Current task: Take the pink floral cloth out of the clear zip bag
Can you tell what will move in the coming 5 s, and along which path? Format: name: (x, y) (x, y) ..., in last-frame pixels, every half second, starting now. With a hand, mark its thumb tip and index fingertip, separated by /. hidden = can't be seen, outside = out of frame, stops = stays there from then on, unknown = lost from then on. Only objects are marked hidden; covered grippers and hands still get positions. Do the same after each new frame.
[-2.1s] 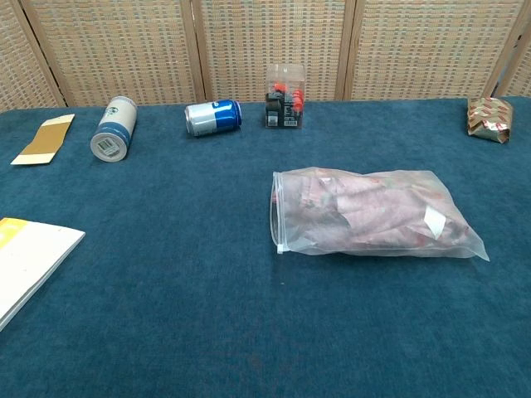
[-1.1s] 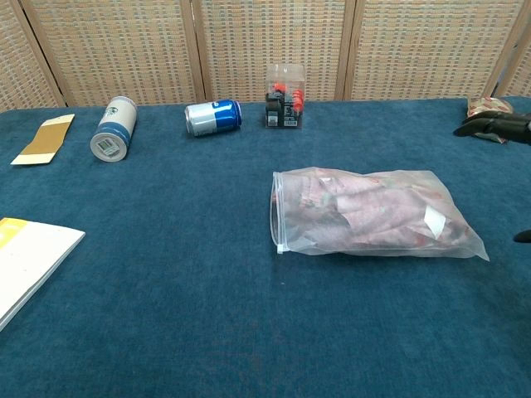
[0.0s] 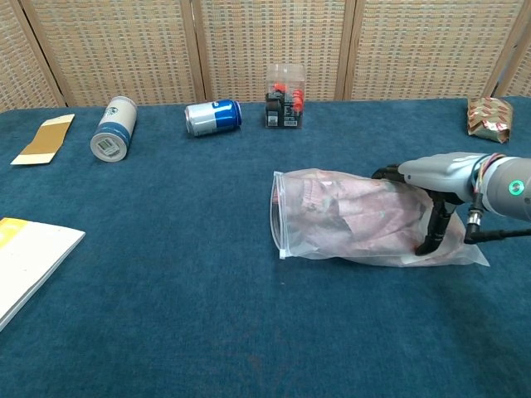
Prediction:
clear zip bag: (373, 218) (356, 211) (303, 191) (249, 165) (232, 164) (225, 161) (226, 157) (231, 158) (235, 163) (241, 188) (250, 197)
pink floral cloth: (371, 216) (356, 210) (305, 189) (251, 165) (235, 162) (229, 160) (231, 157) (236, 158) (240, 164) (245, 189) (254, 198)
left robot hand: outside outside outside (42, 137)/(48, 49) (109, 143)/(126, 92) (130, 154)/(160, 98) (149, 154)/(182, 109) (168, 152)/(192, 121) (176, 153)/(195, 128) (192, 164)/(207, 142) (209, 159)/(224, 138)
right robot hand: (417, 253)/(372, 183) (389, 230)/(365, 190) (337, 208)/(319, 169) (286, 188)/(272, 149) (270, 185)/(258, 146) (264, 185)/(254, 144) (259, 182)/(252, 142) (261, 180)/(253, 138) (271, 189)/(260, 140) (355, 202)/(315, 128) (457, 216)/(381, 145)

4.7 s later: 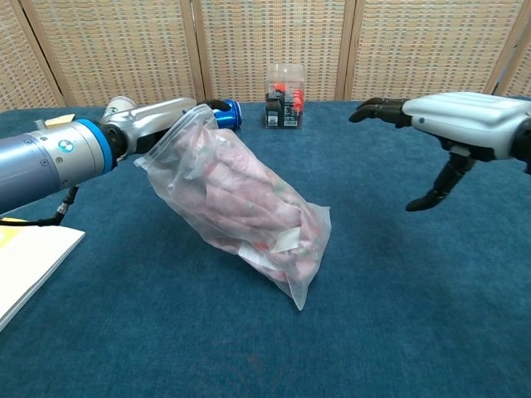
clear zip bag: (242, 201) (255, 193) (267, 185) (268, 183) (265, 186) (267, 186) (272, 184) (310, 178) (387, 169) (412, 175) (417, 192)
pink floral cloth: (246, 203) (260, 194) (272, 186) (273, 183) (271, 185) (271, 184) (270, 179) (242, 156) (181, 121) (147, 142) (139, 154)
left robot hand: (200, 171)/(214, 149) (216, 152)/(231, 131) (229, 145)/(243, 125) (230, 143)/(244, 124) (229, 146)/(244, 126) (228, 148)/(243, 127) (221, 148)/(236, 126) (185, 127)/(199, 102) (116, 81)/(126, 55) (61, 72)/(72, 45) (38, 83)/(46, 54)
right robot hand: (407, 208)/(349, 119) (490, 221)/(402, 162) (422, 254)/(391, 210) (366, 259)/(356, 231) (337, 252)/(329, 234) (329, 251)/(322, 238) (334, 248)/(326, 236) (382, 221)/(376, 211) (475, 174)/(470, 164) (505, 170)/(499, 157) (527, 171)/(511, 139)

